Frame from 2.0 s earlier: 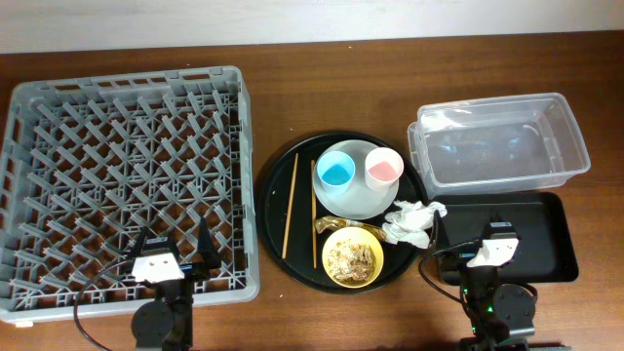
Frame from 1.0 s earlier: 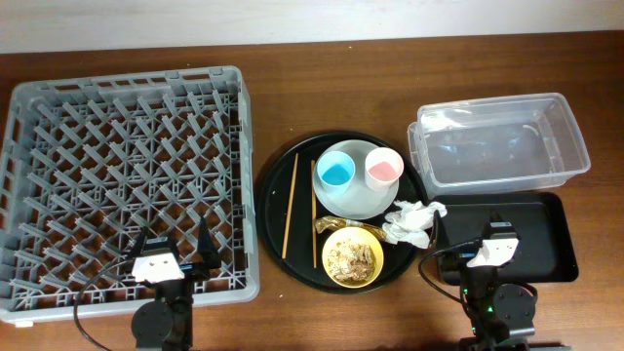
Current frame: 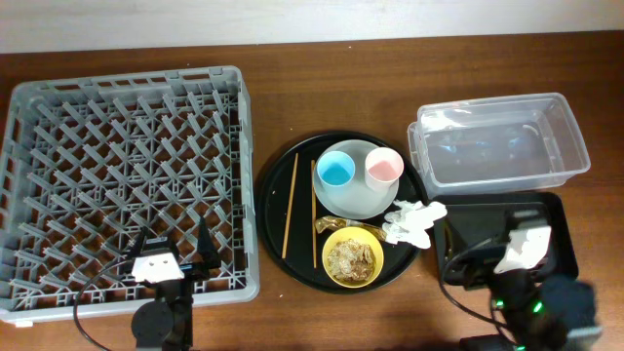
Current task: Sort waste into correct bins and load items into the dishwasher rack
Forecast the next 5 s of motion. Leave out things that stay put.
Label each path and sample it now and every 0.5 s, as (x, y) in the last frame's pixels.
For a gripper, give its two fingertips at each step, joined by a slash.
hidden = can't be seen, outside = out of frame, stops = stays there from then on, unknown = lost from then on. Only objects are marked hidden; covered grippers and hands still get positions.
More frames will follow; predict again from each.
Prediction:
crumpled white napkin: (412, 223) (412, 223) (412, 225) (412, 228) (428, 186) (456, 135) (482, 161) hidden hidden (485, 159) (485, 159)
robot's right gripper: (447, 221)/(503, 212) (428, 201)/(465, 200) (393, 229)/(433, 226) (389, 229)/(421, 227) (406, 206)/(406, 206) (485, 143)/(488, 144) (461, 147)/(506, 160) (349, 236)/(379, 225) (318, 286)/(342, 272) (321, 277)/(333, 270) (328, 280)/(337, 275)

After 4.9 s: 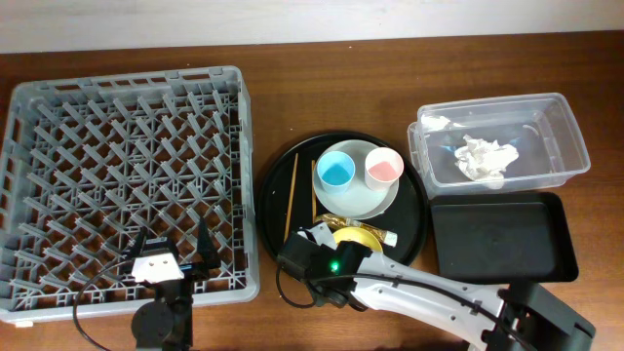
yellow bowl: (353, 257) (358, 257) (372, 232) (501, 214) (501, 229) (504, 224) (506, 219) (508, 221) (505, 220) (423, 222) (360, 252)
food scraps: hidden hidden hidden (502, 224) (509, 242) (508, 253) (505, 256) (502, 254) stops
robot's right gripper: (327, 279)/(337, 274) (334, 277)/(334, 277) (352, 245)/(352, 245) (482, 199)/(482, 200) (503, 216)/(503, 216) (512, 224)/(512, 224) (518, 217)/(518, 217) (524, 214)/(524, 214) (539, 203)/(539, 203) (395, 229)/(395, 229) (335, 269)/(338, 267)

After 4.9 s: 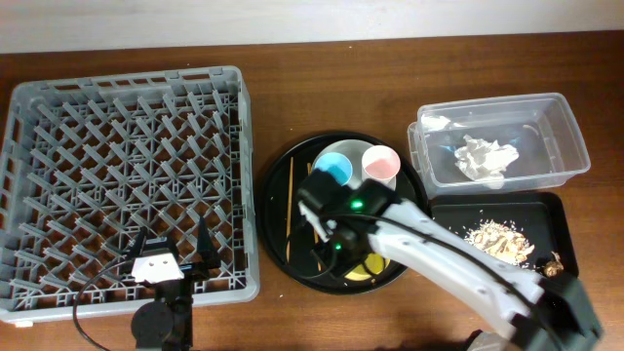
yellow bowl: (361, 252) (355, 256) (350, 260) stops
gold wrapper: hidden hidden (357, 228) (357, 228) (362, 176) (477, 120) hidden (520, 156) stops
pink cup: (380, 167) (380, 167) (380, 167) (378, 177) (370, 179) (365, 184) (365, 185) (365, 185) hidden hidden (364, 152)
robot's left gripper: (148, 228)/(200, 219) (148, 228)/(200, 219) (148, 228)/(200, 219) (148, 228)/(200, 219) (148, 228)/(200, 219) (148, 228)/(200, 219) (150, 220)/(205, 217) (165, 186)/(222, 188) (206, 173)/(252, 176) (208, 171)/(254, 175) (264, 142)/(283, 178)
robot's right gripper: (337, 265)/(337, 265) (338, 271)/(359, 255) (373, 233)/(402, 221) (376, 237)/(393, 230) (388, 203)/(388, 203) (495, 140)/(500, 141) (476, 128)/(511, 137) (364, 184)/(382, 173) (344, 199)/(354, 192) (360, 198)/(360, 198) (393, 145)/(393, 145)

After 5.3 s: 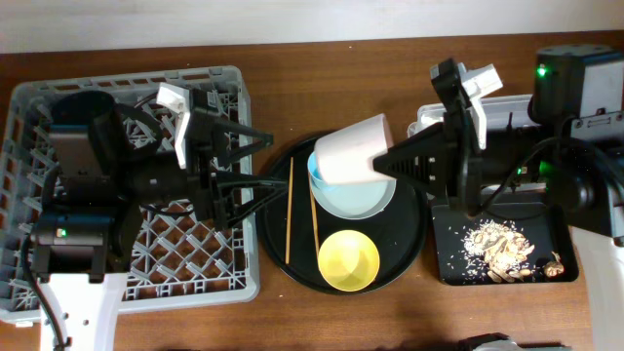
pink cup: (353, 151) (331, 169) (325, 168) (272, 132) (220, 112) (208, 112) (204, 117) (205, 124) (213, 134) (217, 140) (221, 146)
robot's left gripper: (271, 139)/(283, 184) (310, 153)/(313, 212) (318, 167)/(318, 201) (271, 140)/(278, 166) (191, 130)/(215, 125) (199, 131)/(223, 125) (190, 134)/(216, 128) (188, 140)/(215, 134) (194, 149)/(221, 145) (191, 144)/(232, 136) (155, 117)/(199, 95)
robot's right gripper: (376, 164)/(376, 164) (357, 190)/(357, 190) (352, 187)/(352, 186) (370, 174)/(369, 141) (420, 149)/(448, 137) (419, 147)/(447, 138) (412, 152)/(438, 146) (412, 153)/(438, 146) (412, 153)/(438, 147) (373, 165)/(396, 151) (305, 182)/(325, 162)

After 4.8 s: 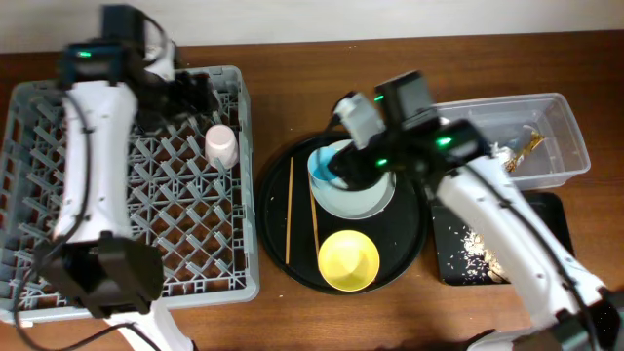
blue cup: (327, 168) hidden (342, 134) (352, 132) (355, 132) (351, 134) (311, 141) (248, 155) (222, 168) (222, 183) (223, 191)
robot's left gripper: (174, 119)/(216, 103) (153, 128)/(197, 106) (162, 127)/(203, 109) (280, 109)/(290, 123) (331, 120)/(329, 144) (347, 140)/(344, 159) (333, 137)/(334, 154) (220, 148)/(248, 149) (202, 187)/(231, 184) (197, 191)/(228, 188) (204, 178)/(243, 174)
robot's right gripper: (328, 170)/(351, 149) (300, 193)/(315, 178) (317, 172)/(317, 172) (372, 139)/(372, 139) (361, 152)/(361, 152) (358, 152)/(358, 152) (367, 153)/(372, 125) (424, 146)/(450, 137) (432, 155)/(461, 148) (433, 158)/(464, 152) (440, 160)/(489, 152)

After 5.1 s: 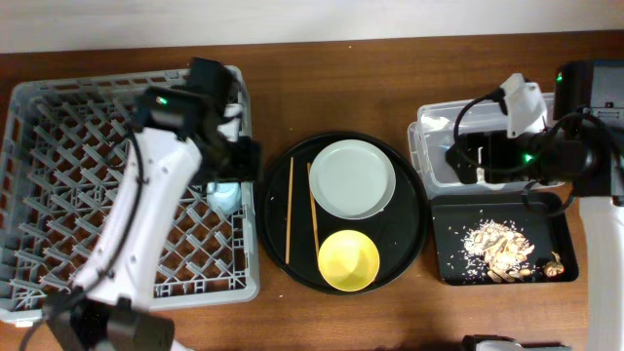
yellow bowl: (349, 260) hidden hidden (349, 260) (348, 258) (326, 248) (274, 225) (242, 225) (229, 228) (203, 233) (198, 234)
robot's left gripper: (225, 178)/(265, 178) (361, 243)/(394, 265) (364, 268)/(383, 281) (364, 270)/(373, 276) (368, 280)/(375, 285) (374, 253)/(374, 253) (279, 210)/(279, 210) (246, 224)/(246, 224) (226, 214)/(226, 214) (197, 227)/(199, 217) (148, 214)/(174, 194)
robot's right gripper: (452, 156)/(506, 153) (534, 151)/(596, 173) (550, 154)/(612, 180) stops

